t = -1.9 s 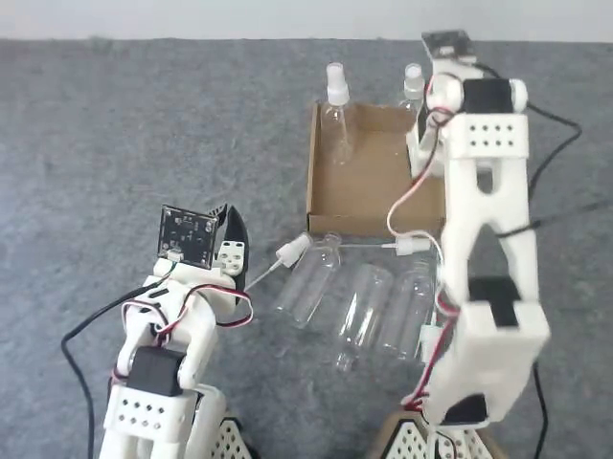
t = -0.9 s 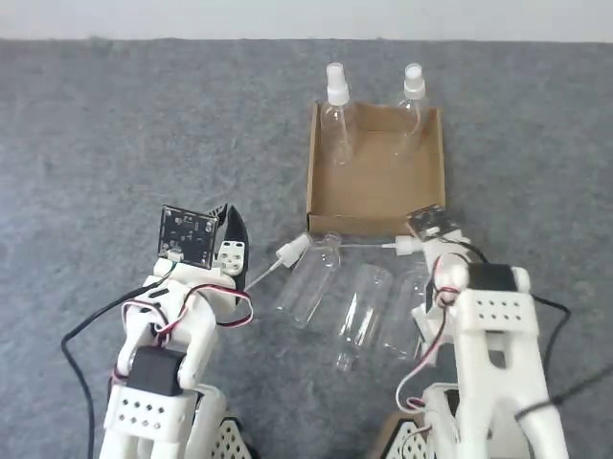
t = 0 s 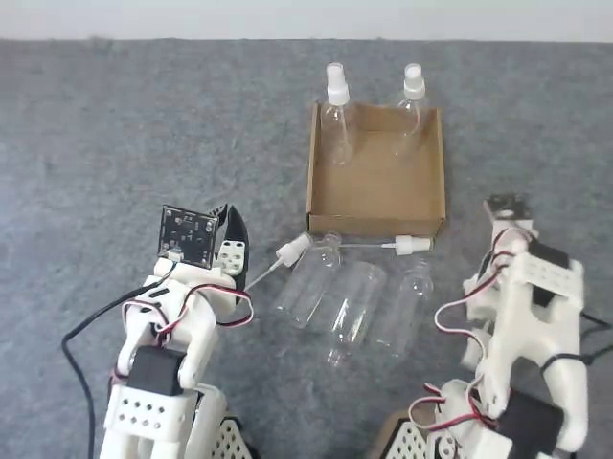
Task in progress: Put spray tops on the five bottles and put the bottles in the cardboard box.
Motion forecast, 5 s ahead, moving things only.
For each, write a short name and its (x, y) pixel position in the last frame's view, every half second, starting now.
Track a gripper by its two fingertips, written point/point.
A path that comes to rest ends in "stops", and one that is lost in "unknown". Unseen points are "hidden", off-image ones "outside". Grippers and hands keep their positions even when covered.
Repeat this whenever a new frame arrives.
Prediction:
white spray top with tube: (478, 340) (478, 340) (478, 340) hidden hidden hidden (355, 243) (317, 240) (278, 231) (273, 213) (273, 213)
left gripper: (226, 205)/(233, 206) (226, 205)/(233, 206) (226, 205)/(233, 206) (226, 205)/(233, 206) (226, 205)/(233, 206) (221, 204)/(228, 205) (197, 201)/(203, 201) (181, 200)/(187, 200) (174, 200)/(181, 200) (174, 200)/(181, 200) (183, 200)/(190, 200)
right gripper: (480, 308)/(495, 308) (503, 256)/(519, 256) (473, 310)/(492, 311) (474, 316)/(490, 318) (484, 310)/(495, 312) (473, 295)/(480, 295) (380, 239)/(388, 237) (300, 214)/(307, 210) (259, 209)/(266, 204) (269, 193)/(288, 184) (390, 239)/(416, 232)

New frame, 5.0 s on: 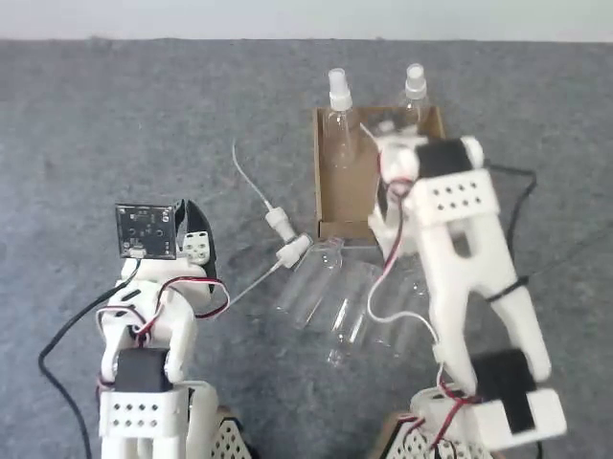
white spray top with tube: (273, 213) (273, 213) (273, 213) (273, 213) (272, 214) (270, 216) (267, 224) (269, 226) (271, 224) (273, 220) (269, 218)
clear plastic bottle: (404, 310) hidden hidden hidden (501, 298) stops
left gripper: (183, 200)/(190, 200) (183, 200)/(190, 200) (184, 200)/(191, 200) (196, 199)/(217, 206) (211, 199)/(238, 210) (219, 201)/(241, 210) (193, 210)/(216, 221) (222, 218)/(246, 235) (228, 222)/(254, 241) (221, 223)/(246, 241) (217, 222)/(241, 239)
right gripper: (390, 239)/(416, 232) (402, 275)/(432, 269) (415, 312)/(448, 306) (456, 316)/(489, 299) (480, 318)/(512, 296) stops

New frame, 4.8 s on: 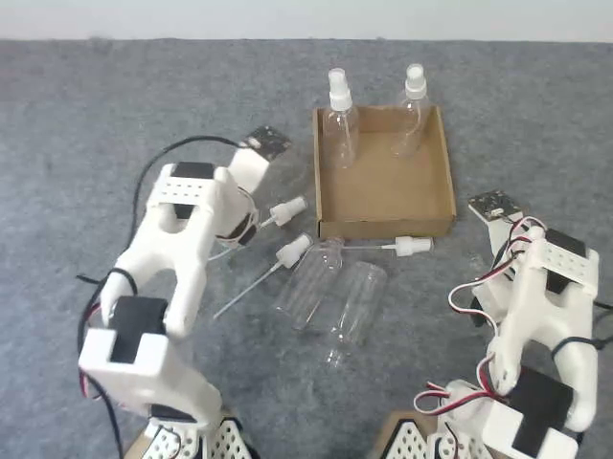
white spray top with tube: (275, 218) (261, 218) (247, 219) (233, 219) hidden (212, 253) (217, 261) (219, 262) (202, 228) (173, 173) (145, 117)
clear plastic bottle: (500, 298) (500, 298) (500, 298) (500, 298) (500, 298) hidden hidden (538, 271) (478, 271) (377, 271) (277, 271)
left gripper: (216, 224)/(241, 242) (219, 219)/(240, 234) (221, 215)/(238, 225) (223, 210)/(237, 217) (201, 200)/(216, 205) (207, 227)/(223, 232) (213, 235)/(228, 239) (213, 235)/(228, 239) (190, 202)/(209, 203) (153, 147)/(177, 143) (115, 92)/(146, 83)
right gripper: (478, 318)/(511, 296) (478, 318)/(511, 296) (478, 318)/(511, 296) (478, 318)/(511, 296) (480, 315)/(514, 292) (485, 300)/(520, 279) (491, 280)/(528, 260) (503, 264)/(537, 245) (448, 260)/(481, 239) (348, 263)/(381, 240) (248, 267)/(281, 240)

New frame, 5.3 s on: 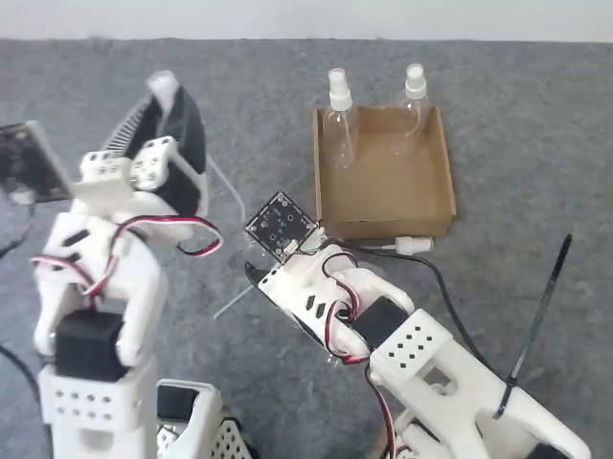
white spray top with tube: (178, 119) (205, 144) (231, 174) (243, 192) (246, 214) (255, 215) (265, 209) (276, 204) (302, 126) (269, 122) (269, 138)
clear plastic bottle: (277, 271) (277, 271) (277, 265) (277, 264) (275, 266) (282, 262) (290, 256) (298, 250) (320, 183) (293, 179) (289, 193)
clear plastic bottle: (356, 310) (356, 310) hidden hidden hidden hidden hidden (356, 310) (363, 315) (371, 320) (373, 320)
left gripper: (153, 94)/(180, 85) (184, 120)/(208, 114) (214, 151)/(239, 150) (227, 161)/(255, 164) (206, 152)/(236, 154) (197, 157)/(229, 158) (194, 168)/(226, 168) (190, 178)/(223, 177) (224, 199)/(263, 204) (243, 206)/(295, 233) (248, 206)/(302, 241)
right gripper: (246, 264)/(280, 238) (246, 264)/(280, 238) (244, 260)/(277, 230) (243, 259)/(277, 229) (242, 259)/(278, 229) (248, 255)/(286, 226) (257, 249)/(295, 222) (266, 243)/(304, 219) (286, 172)/(329, 155) (261, 177)/(303, 155) (257, 188)/(298, 167)

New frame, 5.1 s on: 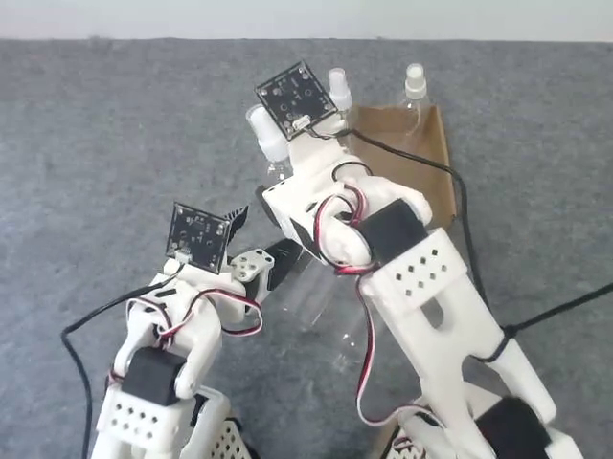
white spray top with tube: (272, 142) (324, 130) (376, 118) (417, 108) (415, 110) (415, 110) (415, 110) (423, 114) hidden hidden (430, 117)
clear plastic bottle: (290, 195) (334, 179) (378, 164) (413, 152) (412, 154) (412, 154) (412, 154) (418, 155) hidden hidden (421, 156)
left gripper: (248, 206)/(303, 241) (247, 205)/(285, 229) (247, 205)/(267, 216) (246, 205)/(253, 207) stops
right gripper: (258, 189)/(299, 169) (306, 170)/(346, 157) (353, 151)/(393, 144) (391, 136)/(430, 134) (390, 139)/(428, 137) (390, 139)/(428, 137) (390, 139)/(428, 137) (393, 137)/(444, 135) (395, 137)/(458, 134) (395, 137)/(476, 134) (407, 123)/(498, 120)

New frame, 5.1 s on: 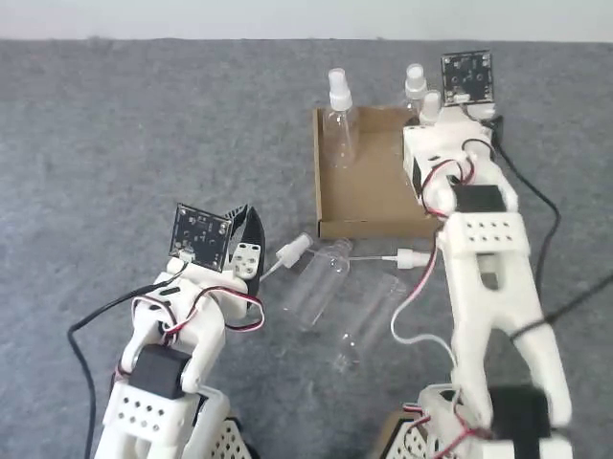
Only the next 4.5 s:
white spray top with tube: (401, 258) (401, 258) (401, 258) (401, 258) (401, 258) (414, 259) (444, 262) (478, 248) (443, 214) (356, 198)
left gripper: (246, 205)/(253, 207) (246, 205)/(253, 207) (246, 205)/(253, 207) (246, 205)/(253, 207) (246, 205)/(253, 207) (246, 205)/(253, 207) (246, 205)/(253, 207) (247, 205)/(253, 207) (218, 198)/(225, 199) (174, 186)/(181, 186)
right gripper: (410, 120)/(502, 118) (372, 223)/(430, 213) (366, 260)/(408, 253) (389, 263)/(421, 264) (395, 260)/(418, 267) (410, 259)/(427, 267) (447, 260)/(461, 269) (485, 244)/(499, 252) (454, 207)/(470, 210) (372, 189)/(388, 186)

